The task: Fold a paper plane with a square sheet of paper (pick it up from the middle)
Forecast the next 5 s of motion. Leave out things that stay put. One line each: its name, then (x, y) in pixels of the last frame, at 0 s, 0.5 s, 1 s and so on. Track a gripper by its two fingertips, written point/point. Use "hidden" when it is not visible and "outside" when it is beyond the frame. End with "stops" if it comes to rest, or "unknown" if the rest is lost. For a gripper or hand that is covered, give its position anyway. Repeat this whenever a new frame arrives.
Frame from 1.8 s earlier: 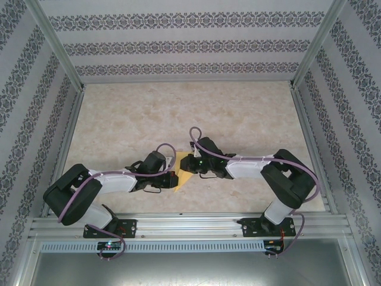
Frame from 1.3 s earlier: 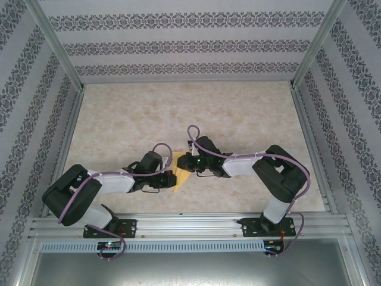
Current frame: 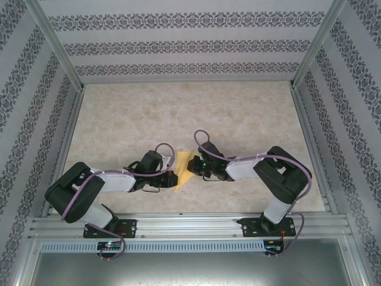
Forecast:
yellow folded paper: (185, 167) (190, 171) stops
robot's left gripper: (178, 181)/(178, 181) (180, 183)/(180, 183) (181, 184)/(181, 184) (181, 184)/(181, 184) (184, 185)/(184, 185) (185, 185)/(185, 184) (186, 184)/(186, 184) (186, 184)/(186, 184) (186, 184)/(186, 184) (184, 184)/(186, 184) (182, 185)/(182, 185)
robot's right gripper: (188, 168)/(189, 168) (194, 174)/(195, 175) (205, 162)/(207, 163) (187, 169)/(188, 169) (189, 168)/(189, 168) (191, 168)/(192, 168) (193, 161)/(194, 162) (190, 167)/(191, 168) stops

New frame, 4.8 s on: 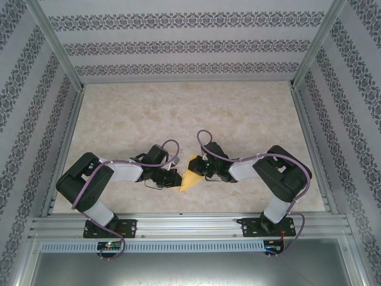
robot's left gripper: (181, 185)/(182, 185) (180, 187)/(182, 187) (178, 189)/(181, 188) (179, 191)/(182, 190) (180, 185)/(183, 185) (180, 188)/(181, 188) (179, 189)/(180, 189) (183, 176)/(184, 176) (186, 183)/(186, 183) (183, 187)/(183, 187) (175, 193)/(176, 193)

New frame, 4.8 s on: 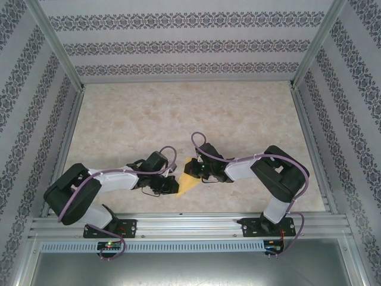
robot's left gripper: (178, 192)/(179, 192) (180, 185)/(182, 185) (180, 194)/(182, 194) (174, 200)/(176, 199) (173, 190)/(175, 190) (183, 183)/(186, 183) stops
robot's right gripper: (186, 171)/(186, 171) (186, 171)/(186, 171) (186, 170)/(186, 171) (185, 171)/(185, 171) (185, 171)/(185, 171) (185, 171)/(185, 171) (192, 164)/(193, 164) (186, 172)/(186, 172) (194, 164)/(194, 165) (203, 156)/(204, 157) (203, 148)/(205, 149)

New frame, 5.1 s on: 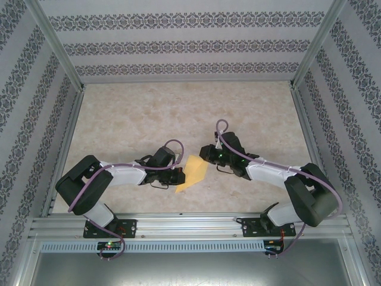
robot's left gripper: (184, 181)/(184, 181) (184, 181)/(184, 181) (184, 181)/(184, 181) (184, 181)/(184, 181) (184, 181)/(184, 181) (184, 182)/(184, 182) (181, 180)/(182, 180) (188, 179)/(188, 179) (183, 185)/(184, 185) (173, 196)/(175, 196) (166, 177)/(171, 176)
robot's right gripper: (200, 152)/(201, 153) (193, 167)/(193, 168) (189, 167)/(190, 167) (197, 162)/(197, 162) (209, 153)/(210, 153) (192, 165)/(192, 165) (192, 167)/(192, 167) (192, 167)/(192, 167) (191, 167)/(191, 167) (190, 167)/(191, 167) (190, 162)/(193, 163)

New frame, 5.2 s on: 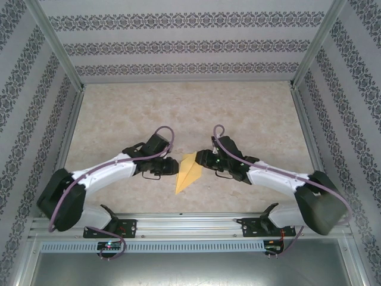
robot's right gripper: (196, 158)/(201, 159) (200, 172)/(207, 175) (198, 173)/(203, 176) (197, 172)/(202, 175) (197, 171)/(202, 175) (197, 172)/(201, 175) (197, 172)/(202, 175) (195, 171)/(200, 174) (190, 164)/(196, 168) (186, 158)/(192, 162) (185, 159)/(186, 160)

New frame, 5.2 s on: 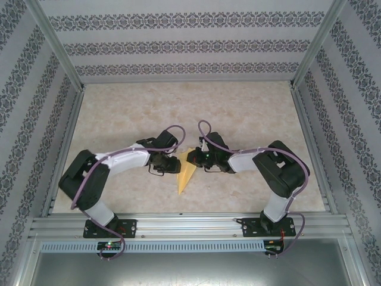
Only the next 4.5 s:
yellow folded paper: (187, 167) (199, 148) (208, 147) (197, 160) (186, 170) (184, 171) (186, 167) stops
robot's left gripper: (171, 170)/(178, 170) (153, 156)/(162, 155) (135, 156)/(147, 154) (127, 160)/(140, 156) (125, 161)/(138, 157) (131, 165)/(144, 161) (144, 167)/(157, 165) (156, 169)/(169, 167) (159, 169)/(171, 167) (164, 167)/(176, 164)
robot's right gripper: (186, 159)/(187, 159) (198, 139)/(198, 139) (211, 131)/(211, 131) (186, 156)/(190, 153) (171, 155)/(182, 154) (179, 165)/(183, 165) (186, 160)/(190, 163) (188, 154)/(192, 157) (188, 167)/(189, 168) (193, 171)/(194, 172)

